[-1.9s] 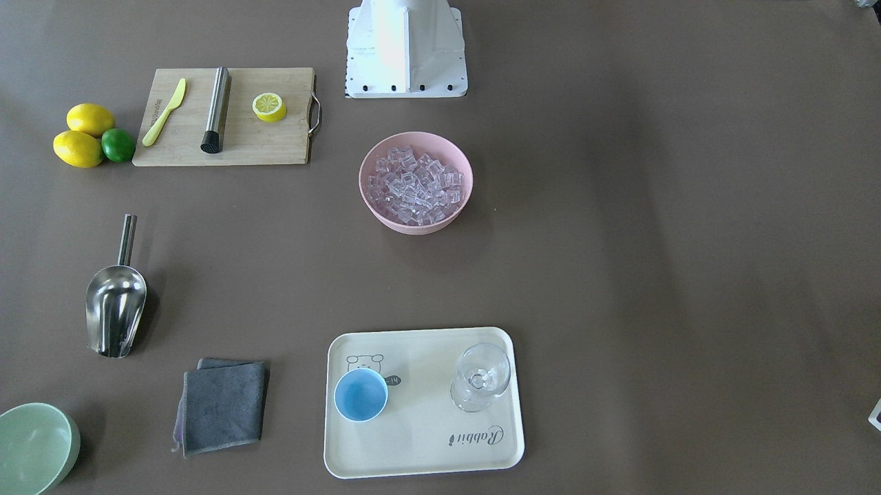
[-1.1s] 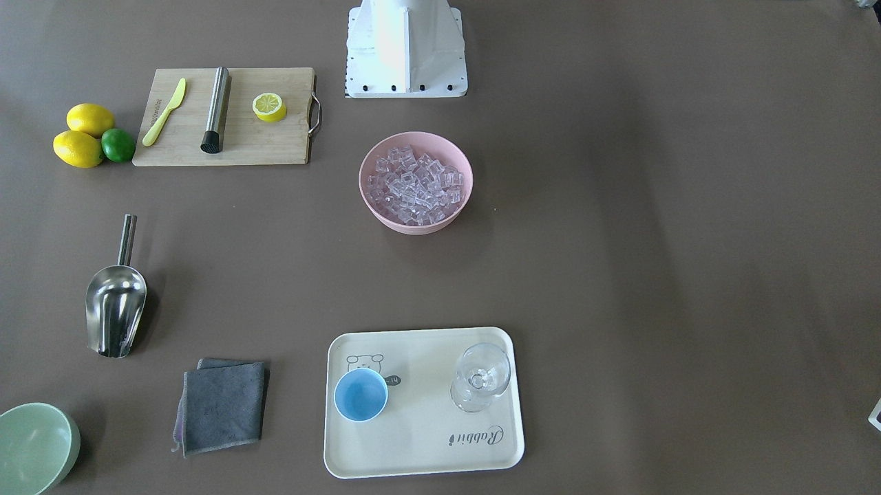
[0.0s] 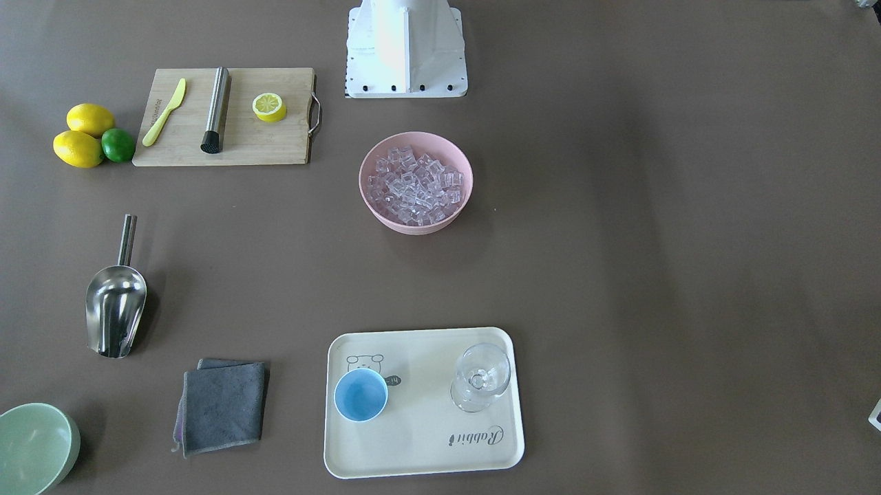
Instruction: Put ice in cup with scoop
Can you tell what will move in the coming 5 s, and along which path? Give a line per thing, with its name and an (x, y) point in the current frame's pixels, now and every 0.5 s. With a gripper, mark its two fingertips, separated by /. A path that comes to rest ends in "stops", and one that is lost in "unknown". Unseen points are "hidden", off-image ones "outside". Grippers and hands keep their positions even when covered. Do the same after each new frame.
metal scoop: (117, 296) (117, 296) (117, 296) (117, 296) (117, 296) (117, 296) (117, 296) (116, 295) (109, 290) (102, 285) (99, 276)
robot's left gripper: outside outside/(841, 184) (812, 215)/(769, 192) (752, 226)/(713, 196) (699, 230)/(664, 195) (637, 221)/(608, 179) (592, 215)/(569, 171) (552, 208)/(533, 166) (529, 199)/(512, 158) (506, 196)/(492, 157) (501, 214)/(489, 176)
robot's right gripper: outside outside outside (69, 210)/(16, 208) (112, 227)/(58, 227) (154, 244)/(101, 247) (159, 251)/(109, 255) (152, 242)/(109, 246) (135, 244)/(123, 245) (129, 229)/(116, 230) (112, 215)/(99, 218)

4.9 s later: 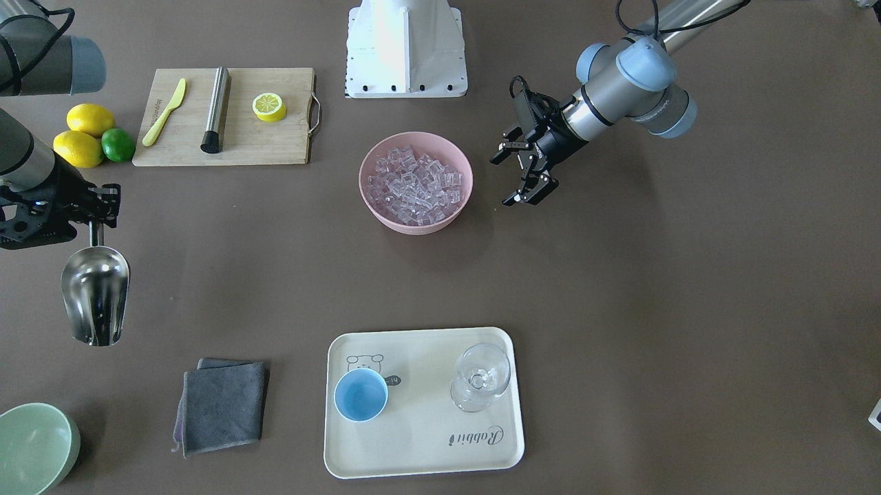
metal scoop: (96, 281) (112, 260) (133, 260) (162, 243) (194, 213) (227, 182) (272, 173) (306, 172) (316, 171) (325, 170) (337, 169)
robot's left gripper: (502, 211)/(490, 173) (495, 221)/(483, 183) (492, 219)/(479, 181) (479, 223)/(466, 184) (469, 221)/(455, 184) (464, 219)/(452, 181) (459, 214)/(449, 176) (455, 212)/(445, 174) stops
robot's right gripper: (113, 220)/(100, 222) (111, 205)/(98, 210) (115, 215)/(102, 221) (130, 195)/(118, 204) (138, 159)/(129, 169) (148, 153)/(142, 165) (207, 162)/(204, 174) (232, 151)/(231, 163) (233, 150)/(233, 163) (256, 154)/(256, 167) (251, 149)/(250, 162)

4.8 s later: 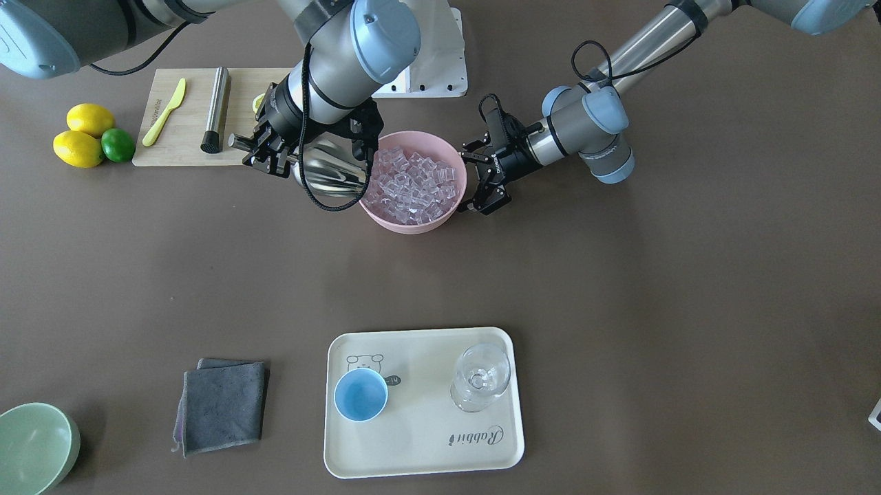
metal scoop: (330, 169) (344, 169) (358, 168) (363, 165) (363, 159) (363, 159) (363, 165) (362, 170) (366, 177) (373, 183) (376, 182)
robot's right gripper: (252, 152)/(252, 164) (262, 146)/(261, 159) (286, 145)/(286, 157) (296, 143)/(295, 155) (299, 143)/(298, 155) (285, 135)/(285, 147) (274, 138)/(274, 150) (278, 145)/(278, 157) (295, 157)/(294, 168) (314, 169)/(312, 180) (309, 167)/(307, 178)

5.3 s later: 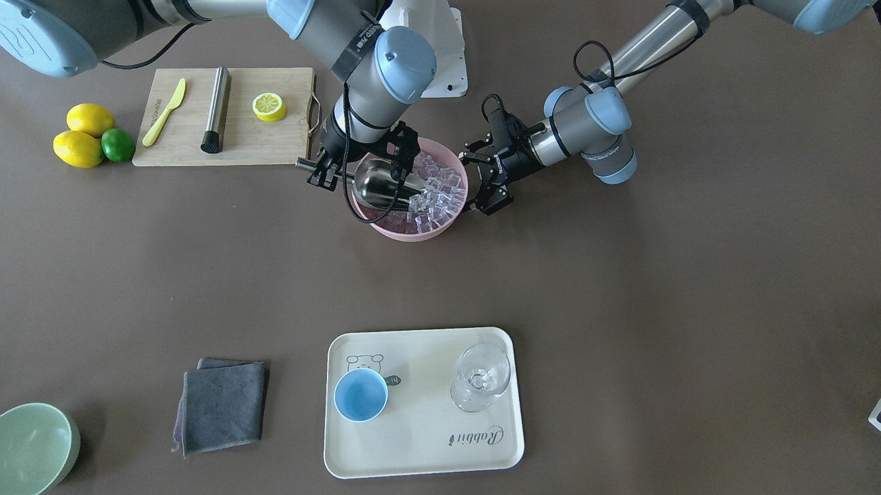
metal scoop: (379, 182) (382, 185) (386, 188) (390, 191) (399, 193) (408, 194) (414, 197) (402, 209) (391, 220) (356, 250) (315, 284)
pink bowl of ice: (410, 190) (413, 194) (416, 197) (419, 201) (420, 204) (421, 208) stops
clear ice cubes: (418, 193) (422, 196) (425, 199) (428, 202) (427, 203) (425, 204) (422, 207) (410, 217) (398, 227) (362, 256) (321, 289)
robot's left gripper: (455, 210)/(445, 171) (465, 223)/(453, 184) (469, 229)/(456, 191) (469, 229)/(456, 190) (468, 227)/(456, 188) (468, 227)/(456, 188) (468, 227)/(456, 188) (468, 228)/(457, 189) (475, 230)/(463, 191) (502, 232)/(487, 192) (574, 247)/(549, 206)
robot's right gripper: (314, 171)/(311, 181) (323, 177)/(321, 186) (322, 174)/(319, 184) (331, 180)/(327, 189) (340, 184)/(335, 193) (353, 186)/(348, 195) (364, 186)/(359, 195) (358, 196)/(351, 205) (337, 208)/(330, 217) (300, 228)/(290, 238) (273, 230)/(262, 239)

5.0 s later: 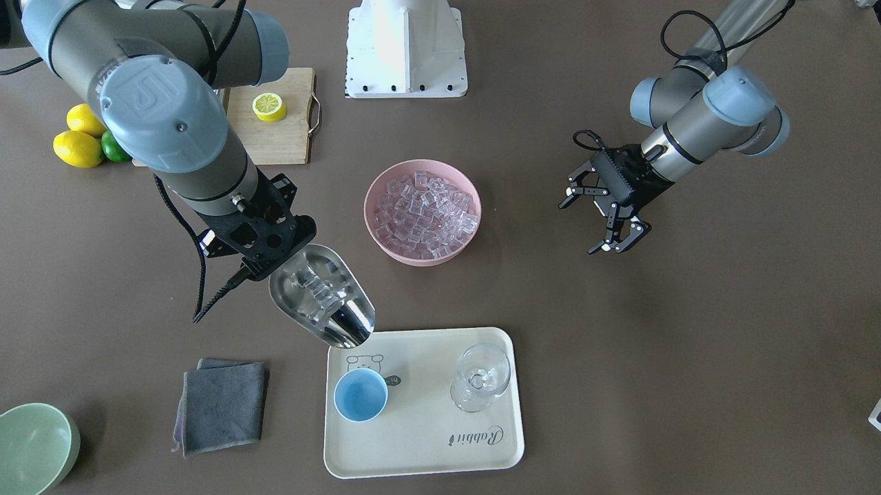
metal scoop: (312, 286) (322, 307) (315, 330) (319, 339) (325, 346) (325, 345) (325, 344) (316, 339) (244, 314) (160, 284) (135, 276)
clear ice cubes: (318, 292) (322, 310) (316, 335) hidden hidden hidden (366, 400) stops
robot's left gripper: (580, 249)/(554, 207) (649, 268)/(611, 232) (708, 272)/(662, 244) (775, 257)/(725, 235) (860, 214)/(812, 203) outside/(860, 179) outside/(870, 174) stops
robot's right gripper: (272, 230)/(261, 240) (276, 233)/(264, 242) (268, 241)/(255, 249) (271, 254)/(258, 261) (276, 259)/(263, 266) (274, 256)/(261, 264) (267, 252)/(254, 261) (244, 252)/(230, 261) (187, 239)/(172, 247) (150, 206)/(134, 209) (149, 208)/(135, 209)

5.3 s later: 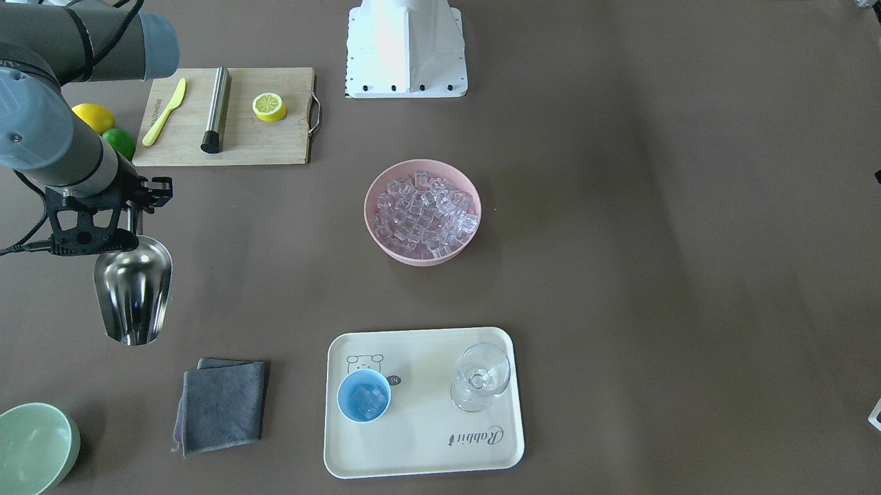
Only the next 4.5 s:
robot's right gripper: (135, 215)/(121, 215) (147, 231)/(134, 230) (155, 222)/(143, 220) (165, 213)/(154, 212) (173, 209)/(153, 208) (190, 201)/(142, 200) (97, 216)/(37, 227) outside outside outside

